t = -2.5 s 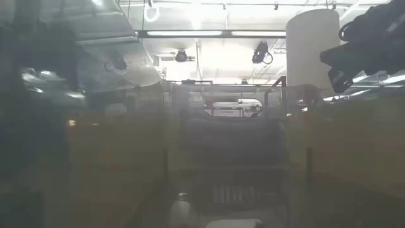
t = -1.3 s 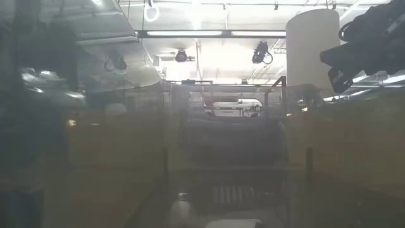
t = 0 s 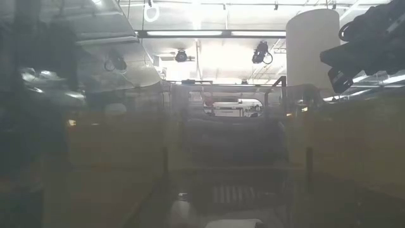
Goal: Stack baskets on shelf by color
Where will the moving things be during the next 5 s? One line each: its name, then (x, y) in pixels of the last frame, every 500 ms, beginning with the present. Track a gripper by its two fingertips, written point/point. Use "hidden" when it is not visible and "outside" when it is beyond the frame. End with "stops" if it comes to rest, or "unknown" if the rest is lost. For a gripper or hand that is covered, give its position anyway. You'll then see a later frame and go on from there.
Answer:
robot's left gripper: (110, 67)/(109, 66) (107, 53)/(107, 49) (96, 10)/(96, 9) outside (140, 9)/outside (216, 39)/(223, 12) (215, 53)/(219, 31) (198, 76)/(192, 62) (225, 67)/(225, 53) (266, 76)/(271, 68) (265, 92)/(271, 87)

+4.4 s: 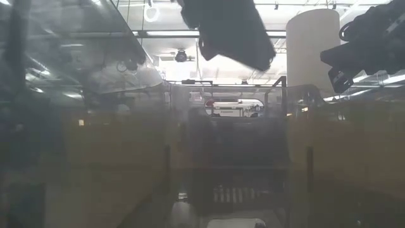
translucent grey plastic bin: (212, 136) (212, 136) (212, 136) (206, 132) (178, 35) (165, 4) (68, 10) (20, 15) (15, 49) stops
robot's left gripper: (265, 68)/(270, 58) (267, 89)/(272, 84) (263, 106)/(267, 102) (265, 102)/(265, 102) (222, 39)/(222, 38) outside outside outside (12, 31)/(12, 31) (17, 33)/(17, 32) (18, 33)/(18, 32)

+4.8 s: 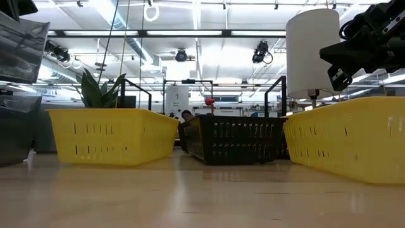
translucent grey plastic bin: (18, 49) (18, 50) (18, 55) (15, 78) (12, 102) (16, 107) (21, 107) (28, 109) (34, 111) stops
translucent grey plastic bin: (11, 130) (11, 130) (11, 130) (10, 129) (9, 128) (13, 130) (17, 133) (24, 135) (30, 136) stops
yellow slotted basket: (114, 136) (114, 136) (114, 136) (114, 136) (114, 136) (118, 136) (124, 136) stops
robot's left gripper: (18, 33)/(18, 32) (19, 34)/(19, 33) (23, 34)/(22, 33) (4, 74)/(3, 73) outside outside outside outside (34, 78)/(28, 74) outside outside

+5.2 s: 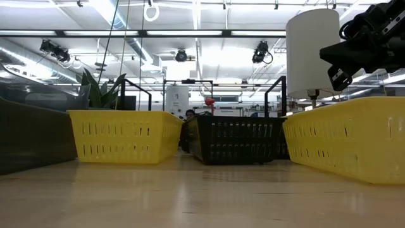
translucent grey plastic bin: (34, 111) (34, 111) (27, 89) (46, 33) (69, 59) (71, 85) (66, 102) (65, 105) (64, 106) (72, 61) (133, 31)
translucent grey plastic bin: (30, 136) (30, 136) (25, 117) (46, 54) (69, 78) (71, 102) (66, 117) (65, 120) (64, 120) (73, 76) (137, 42)
translucent grey plastic bin: hidden hidden (73, 128) (73, 128) (73, 128) (69, 128) (63, 128) (62, 128) (61, 128) (73, 87) (139, 50)
robot's left gripper: outside outside outside outside (69, 47)/(69, 47) (72, 82)/(72, 82) (66, 95)/(65, 94) (68, 103)/(67, 98) (57, 121)/(56, 120) (50, 49)/(50, 47) outside

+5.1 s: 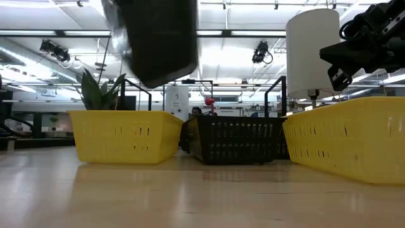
translucent grey plastic bin: (152, 28) (184, 46) (175, 77) (166, 90) (157, 103) (153, 108) stops
translucent grey plastic bin: (156, 38) (187, 56) (175, 87) (166, 100) (157, 113) (153, 118) stops
translucent grey plastic bin: (159, 44) (189, 64) (176, 94) (166, 107) (157, 120) (153, 125) stops
robot's left gripper: outside (185, 28)/(185, 27) (169, 78)/(168, 77) (150, 99)/(150, 99) (146, 100)/(144, 98) (159, 73)/(157, 71) (186, 48)/(186, 39) (205, 70)/(207, 62) (212, 96)/(212, 94) (225, 93)/(227, 92) (223, 101)/(227, 99)

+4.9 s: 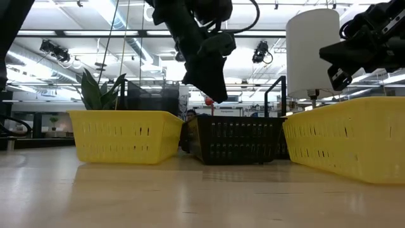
black slotted basket: (233, 139) (233, 139) (233, 139) (234, 139) (231, 138) (227, 131) (219, 120) (225, 135) (227, 139) stops
robot's left gripper: (222, 101)/(227, 98) (223, 101)/(228, 98) (209, 113)/(212, 113) (206, 123)/(208, 124) (206, 122)/(208, 124) (210, 121)/(210, 123) (209, 127)/(210, 129) (209, 127)/(211, 129) (208, 130)/(209, 131) (209, 124)/(209, 124) (217, 82)/(217, 82)

